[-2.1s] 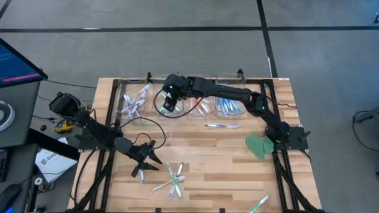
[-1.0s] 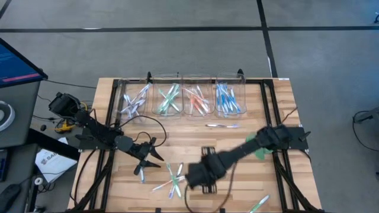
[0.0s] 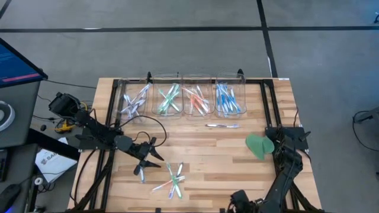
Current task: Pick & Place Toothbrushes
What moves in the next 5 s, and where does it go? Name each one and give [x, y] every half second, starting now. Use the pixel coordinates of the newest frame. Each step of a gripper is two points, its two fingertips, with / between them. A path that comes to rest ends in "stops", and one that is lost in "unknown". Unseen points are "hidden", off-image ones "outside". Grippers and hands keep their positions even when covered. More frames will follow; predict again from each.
green and white toothbrush: hidden [258, 205] [258, 205] hidden hidden hidden hidden hidden [254, 203] [244, 198] [232, 188]
robot's left gripper: [164, 161]/[161, 167] [164, 160]/[162, 166] [165, 158]/[163, 164] [165, 159]/[162, 165] [165, 159]/[162, 165] [167, 154]/[165, 160] [167, 153]/[165, 159] [168, 145]/[168, 151] [168, 147]/[167, 152] [169, 148]/[169, 153] [178, 151]/[178, 157]
robot's right gripper: outside/[242, 209] outside [248, 195]/[257, 190] outside/[251, 212] outside/[264, 210] [262, 212]/[265, 203] [260, 209]/[259, 198] [260, 212]/[256, 202] [259, 208]/[255, 200] [251, 198]/[250, 196] [237, 176]/[237, 176]

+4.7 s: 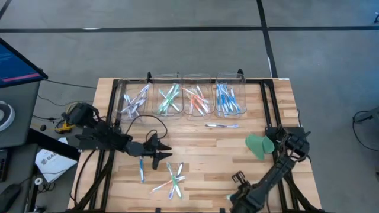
green and white toothbrush: [240, 196] [227, 182] [214, 168] [215, 152] [215, 149] [208, 150] [202, 147] [195, 145] [192, 144] stops
robot's left gripper: [171, 149]/[172, 154] [180, 152]/[180, 157] [181, 156]/[181, 161] [182, 151]/[182, 157] [187, 137]/[187, 143] [190, 142]/[189, 149] [190, 141]/[189, 152] [191, 139]/[190, 150] [194, 136]/[193, 148] [194, 138]/[194, 146] [194, 141]/[194, 142]
robot's right gripper: [245, 189]/[245, 189] [230, 171]/[230, 170] [215, 169]/[215, 169] [215, 149]/[215, 148] [214, 146]/[214, 146] [198, 152]/[198, 151] [191, 149]/[191, 148] [191, 146]/[191, 145] stops

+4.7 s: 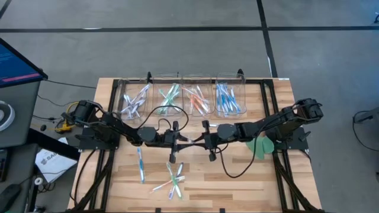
green and white toothbrush: [191, 143] [191, 142] [191, 142] [191, 142] [191, 142] [191, 142] [191, 142] [191, 141] [191, 139] [186, 131] [179, 121]
robot's left gripper: [194, 140]/[194, 143] [194, 142]/[194, 143] [194, 144]/[194, 144] [194, 144]/[194, 145] [194, 145]/[194, 145] [194, 145]/[194, 145] [194, 144]/[194, 144] [194, 144]/[194, 144] [194, 142]/[194, 143] [188, 132]/[188, 133] [180, 122]/[180, 122]
robot's right gripper: [191, 145]/[191, 144] [194, 148]/[192, 138] [197, 148]/[194, 136] [215, 148]/[215, 136] [228, 155]/[226, 141] [229, 154]/[225, 142] [225, 153]/[222, 141] [224, 154]/[219, 143] stops

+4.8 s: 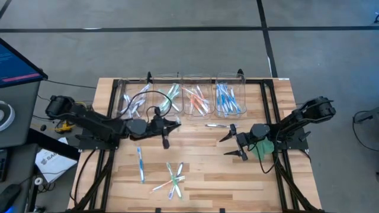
green and white toothbrush: [179, 122] [178, 119] [178, 116] [175, 108] [167, 87] [167, 80] [168, 85] [168, 91] [170, 94] [172, 95] [174, 96]
robot's left gripper: [181, 123]/[181, 124] [180, 123]/[181, 123] [181, 119]/[181, 119] [178, 108]/[178, 109] [169, 82]/[169, 82] [169, 76]/[169, 76] [168, 86]/[168, 86] [166, 90]/[167, 92] [165, 91]/[168, 94] [166, 91]/[168, 93] [171, 106]/[173, 110]
robot's right gripper: [223, 154]/[219, 142] [223, 154]/[219, 142] [223, 154]/[219, 142] [223, 153]/[219, 142] [222, 152]/[219, 140] [222, 152]/[219, 140] [222, 152]/[219, 140] [222, 152]/[219, 140] [222, 152]/[219, 140] [220, 151]/[216, 140] [213, 147]/[212, 136]

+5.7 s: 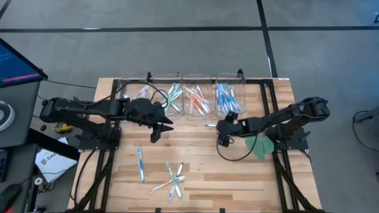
purple and white toothbrush: [222, 125] [222, 125] [222, 126] [222, 130] [221, 135] [219, 138] [215, 144] [203, 148] [195, 146] [189, 141] [184, 138]
robot's left gripper: [173, 123]/[173, 128] [171, 127]/[171, 132] [170, 129]/[170, 134] [170, 129]/[170, 134] [170, 129]/[170, 134] [170, 130]/[170, 134] [173, 131]/[173, 136] [175, 132]/[175, 138] [178, 142]/[176, 152] [178, 139]/[176, 149] [178, 137]/[177, 146]
robot's right gripper: [218, 132]/[221, 122] [215, 131]/[218, 121] [214, 137]/[217, 128] [214, 140]/[217, 130] [215, 144]/[216, 135] [215, 142]/[215, 141] [209, 147]/[209, 146] [202, 148]/[202, 148] [184, 149]/[184, 148] [181, 144]/[181, 143] [180, 137]/[180, 136]

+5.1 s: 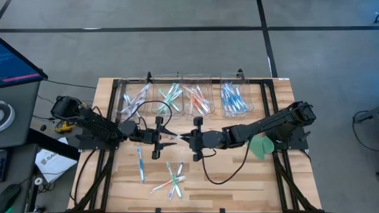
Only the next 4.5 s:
purple and white toothbrush: [184, 138] [182, 137] [184, 134] [187, 124] [166, 103] [147, 94] [139, 97] [133, 99] [131, 101] [131, 102]
robot's left gripper: [178, 136]/[177, 144] [178, 136]/[178, 137] [178, 135]/[178, 136] [179, 126]/[180, 127] [163, 102]/[163, 102] [139, 89]/[140, 89] [131, 94]/[132, 94] [126, 93]/[128, 94] [126, 93]/[131, 94] [124, 91]/[131, 93]
robot's right gripper: [180, 137]/[180, 136] [181, 139]/[181, 135] [204, 136]/[206, 127] [233, 134]/[238, 125] [239, 135]/[244, 127] [239, 134]/[244, 126] [237, 136]/[241, 128] [231, 137]/[235, 129] stops

